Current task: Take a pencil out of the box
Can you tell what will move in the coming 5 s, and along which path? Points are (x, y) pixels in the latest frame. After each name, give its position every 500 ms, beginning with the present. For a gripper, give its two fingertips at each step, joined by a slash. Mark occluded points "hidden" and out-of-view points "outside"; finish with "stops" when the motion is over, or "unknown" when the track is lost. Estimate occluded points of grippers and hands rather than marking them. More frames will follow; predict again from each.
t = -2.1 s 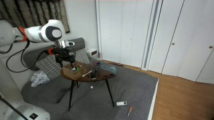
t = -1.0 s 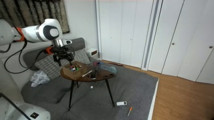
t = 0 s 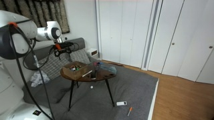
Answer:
yellow pencil: (77, 68) (77, 68) (77, 68) (77, 68) (77, 68) (77, 68) (77, 68) (77, 68) (76, 67) (76, 64) (77, 58)
gripper: (70, 57)/(61, 60) (73, 58)/(64, 61) (73, 58)/(65, 61) (75, 61)/(67, 63) (75, 63)/(69, 65) (75, 65)/(71, 66) (76, 65)/(72, 66) (76, 66)/(73, 67) (75, 66)/(74, 66) (75, 62)/(74, 62) (76, 56)/(76, 57)

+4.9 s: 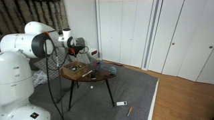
yellow pencil: (76, 58) (81, 57) (85, 58) (86, 61) (87, 67) (86, 69) (86, 71) (86, 73) (86, 75) stops
gripper: (76, 57)/(75, 57) (82, 56)/(81, 57) (86, 58)/(85, 58) (88, 60)/(87, 60) (90, 65)/(90, 65) (90, 67)/(89, 67) (90, 69)/(90, 69) (91, 70)/(91, 70) (92, 70)/(89, 69) (93, 66)/(87, 64) (90, 61)/(83, 60)

